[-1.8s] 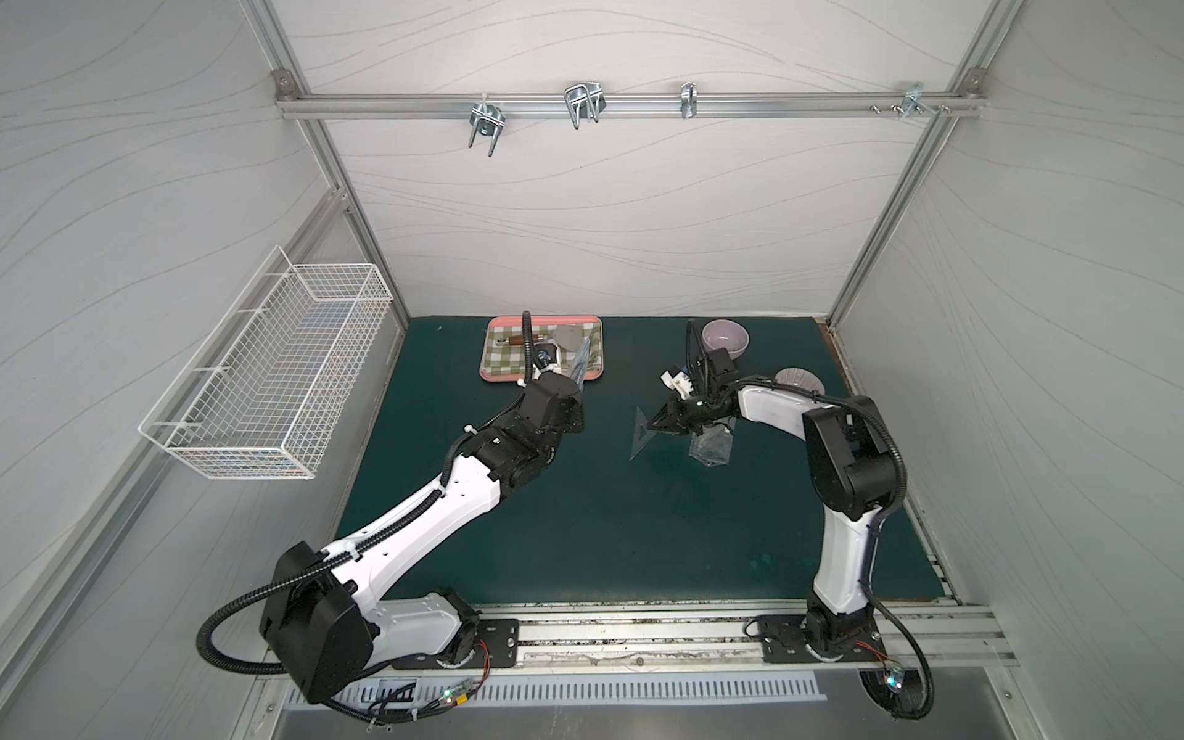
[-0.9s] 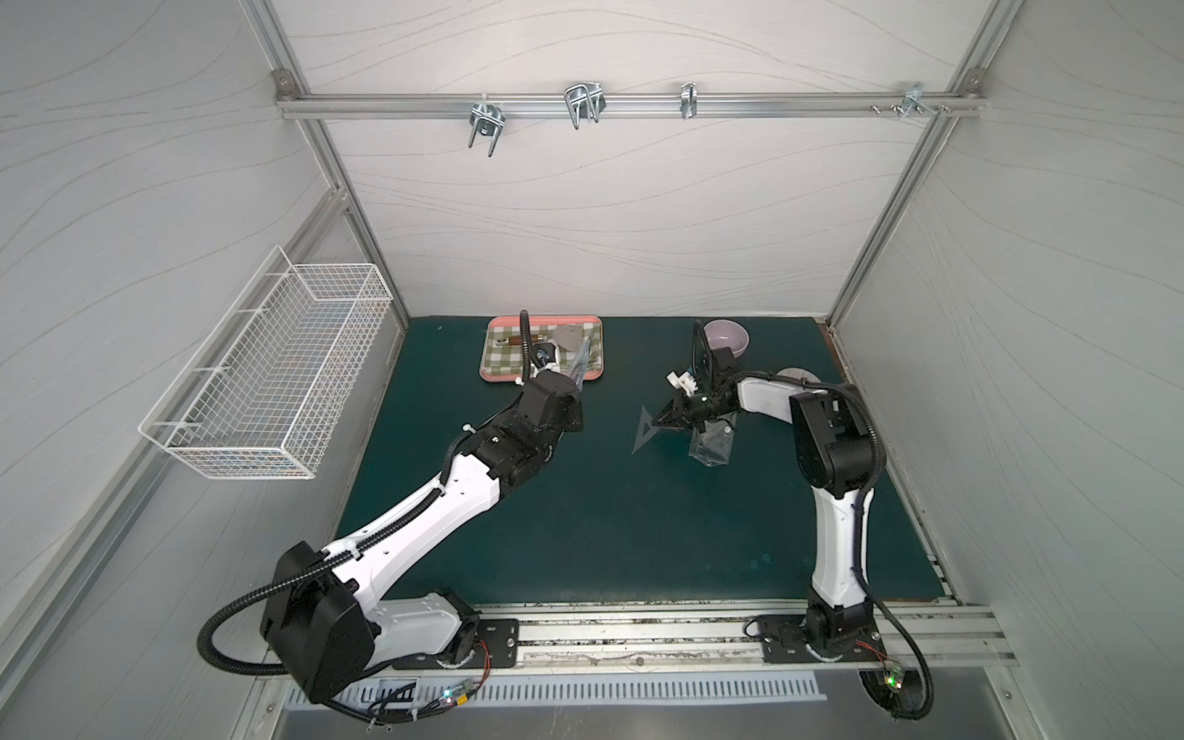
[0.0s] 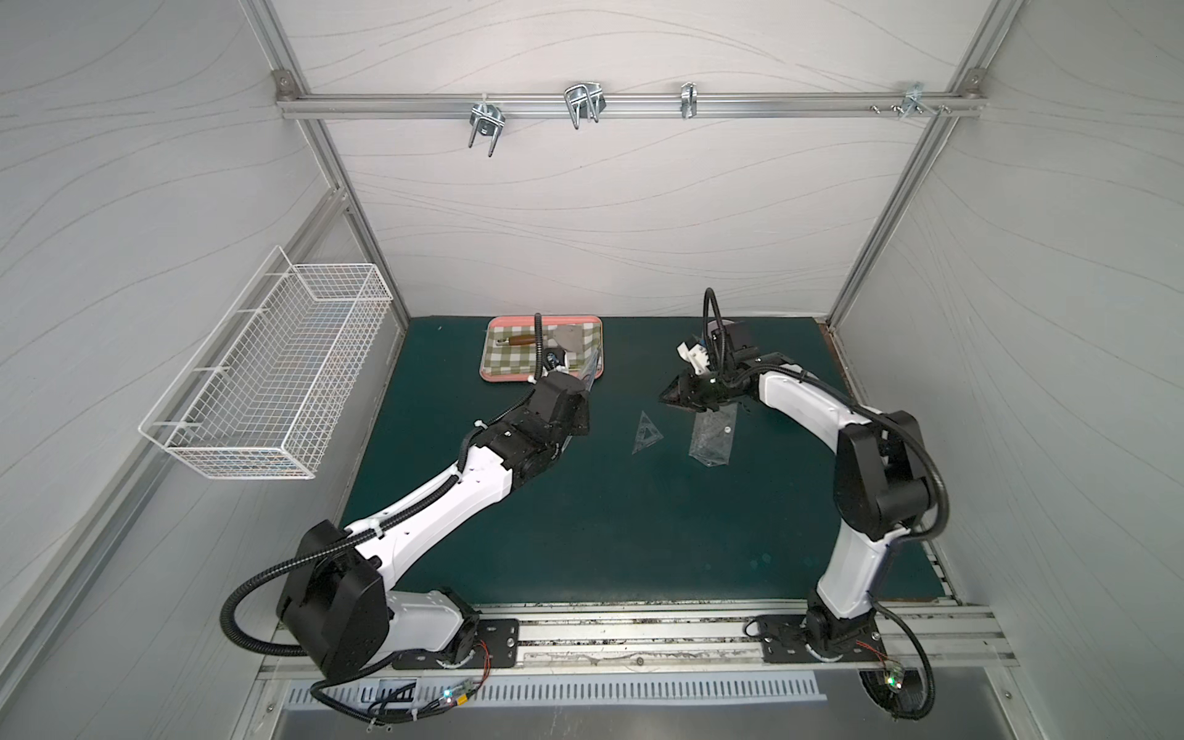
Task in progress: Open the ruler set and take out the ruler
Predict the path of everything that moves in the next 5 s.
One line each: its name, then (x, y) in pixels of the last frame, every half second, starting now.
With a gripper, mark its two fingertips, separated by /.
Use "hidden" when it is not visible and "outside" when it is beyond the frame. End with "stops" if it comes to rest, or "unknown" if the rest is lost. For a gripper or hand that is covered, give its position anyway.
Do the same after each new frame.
translucent blue ruler pouch: (585, 388) (594, 394) (603, 400) stops
left gripper: (581, 392)/(586, 394) (589, 397)/(595, 399) (598, 401)/(603, 403) (599, 400)/(603, 403) (601, 400)/(604, 403) stops
right gripper: (659, 394)/(662, 401) (629, 386)/(633, 393) (599, 377)/(603, 385) (604, 380)/(608, 388) (604, 382)/(607, 390) (604, 384)/(608, 392) (604, 382)/(608, 390) (603, 380)/(606, 388) (602, 385)/(605, 393) (606, 388)/(610, 394) (615, 384)/(617, 388)

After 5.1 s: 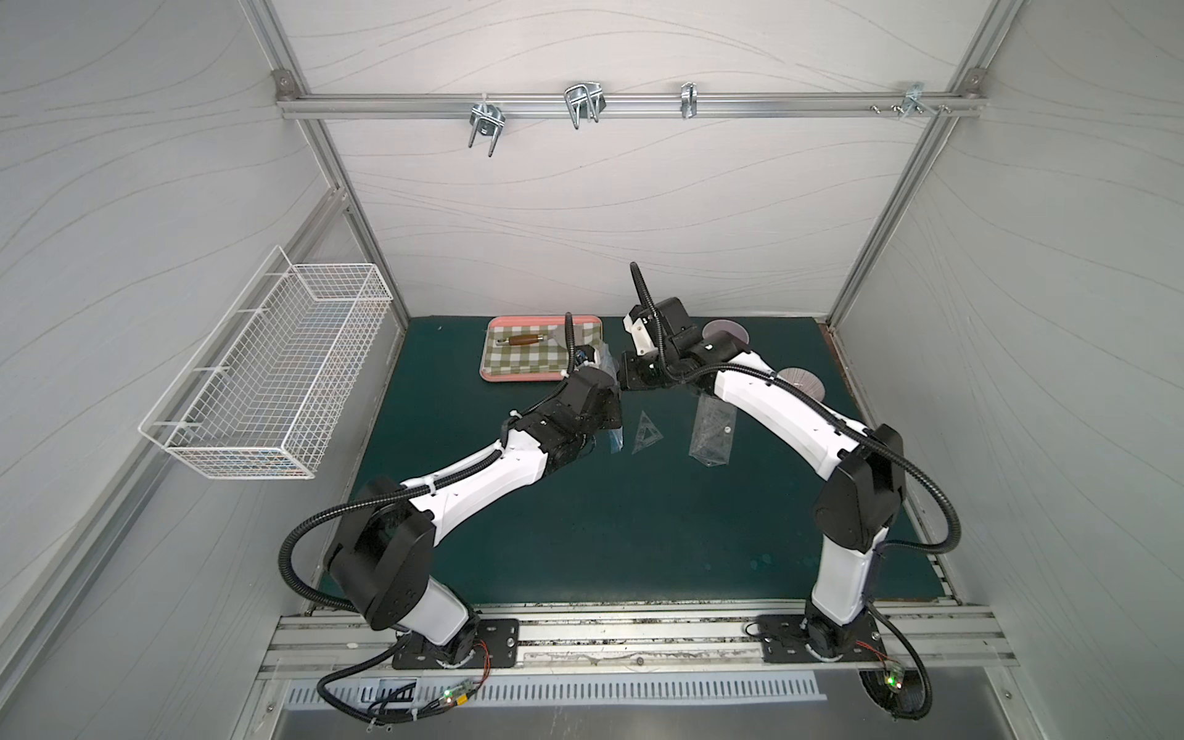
translucent blue ruler pouch: (609, 394) (590, 387) (561, 384) (556, 387) (558, 390) (565, 394) (577, 397) (582, 396) stops
clear protractor: (612, 383) (642, 381) (622, 409) (617, 422) stops
left gripper: (607, 398)/(612, 398) (588, 394)/(594, 394) (559, 393)/(565, 393) (553, 395)/(558, 395) (556, 397)/(561, 397) (562, 400)/(568, 400) (574, 403)/(579, 404) stops
right gripper: (616, 383)/(618, 387) (649, 377)/(651, 381) (627, 401)/(629, 404) (622, 412)/(623, 416) (622, 416)/(625, 422) (616, 388)/(620, 395) (591, 383)/(595, 390) stops

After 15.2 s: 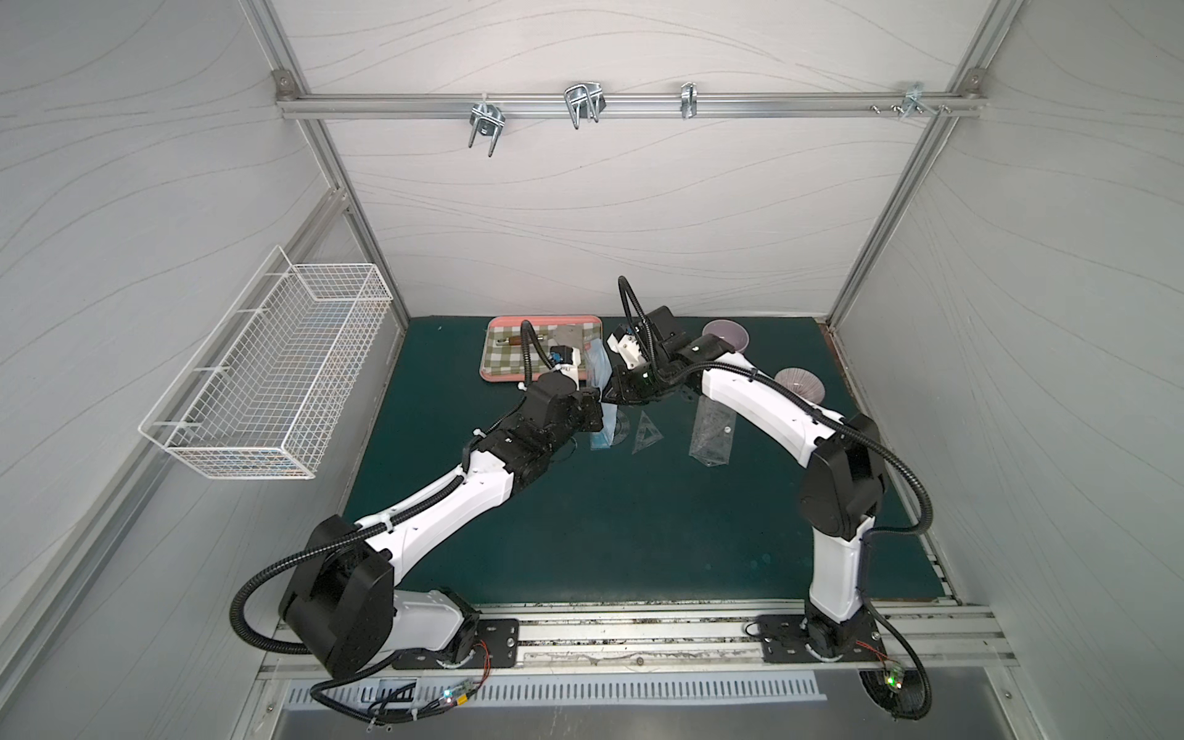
translucent blue ruler pouch: (601, 392) (598, 392) (601, 394) (601, 394) (598, 394) (597, 394) (596, 396) (598, 395) (602, 393) (575, 383) (552, 387)
long clear triangle ruler: hidden hidden hidden hidden hidden hidden hidden hidden (622, 396) (633, 412) (614, 426)
left gripper: (598, 405)/(601, 409) (596, 405)/(599, 409) (596, 407)/(599, 411) (596, 407)/(599, 411) (594, 407)/(598, 411) (594, 407)/(598, 411) (594, 407)/(598, 411) (595, 406)/(599, 410) (594, 404)/(599, 406) (570, 397)/(576, 398) (552, 399)/(558, 398)
right gripper: (599, 392)/(603, 400) (596, 398)/(599, 405) (598, 398)/(601, 405) (598, 394)/(601, 401) (594, 396)/(598, 403) (594, 398)/(598, 406) (595, 402)/(599, 409) (606, 404)/(608, 407) (628, 396)/(630, 399) (646, 409)/(648, 413) (629, 422)/(631, 426)

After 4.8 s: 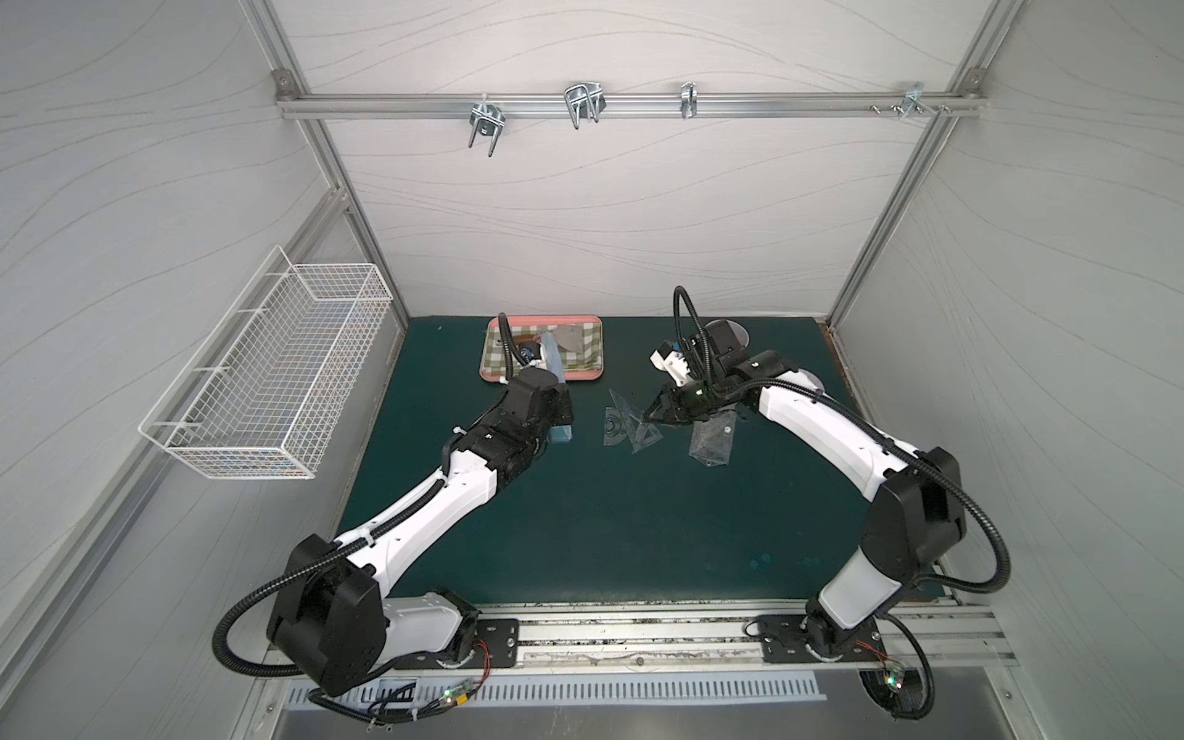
translucent blue ruler pouch: (557, 387) (547, 388) (543, 390) (549, 395) (562, 399) stops
long clear triangle ruler: (627, 420) (599, 434) (583, 443) stops
right gripper: (644, 416)/(646, 420) (612, 429)/(614, 433) (594, 436)/(595, 439) (595, 427)/(598, 432) (593, 406)/(597, 413) (579, 390)/(582, 397) (575, 393)/(579, 400) (573, 398)/(576, 406) stops

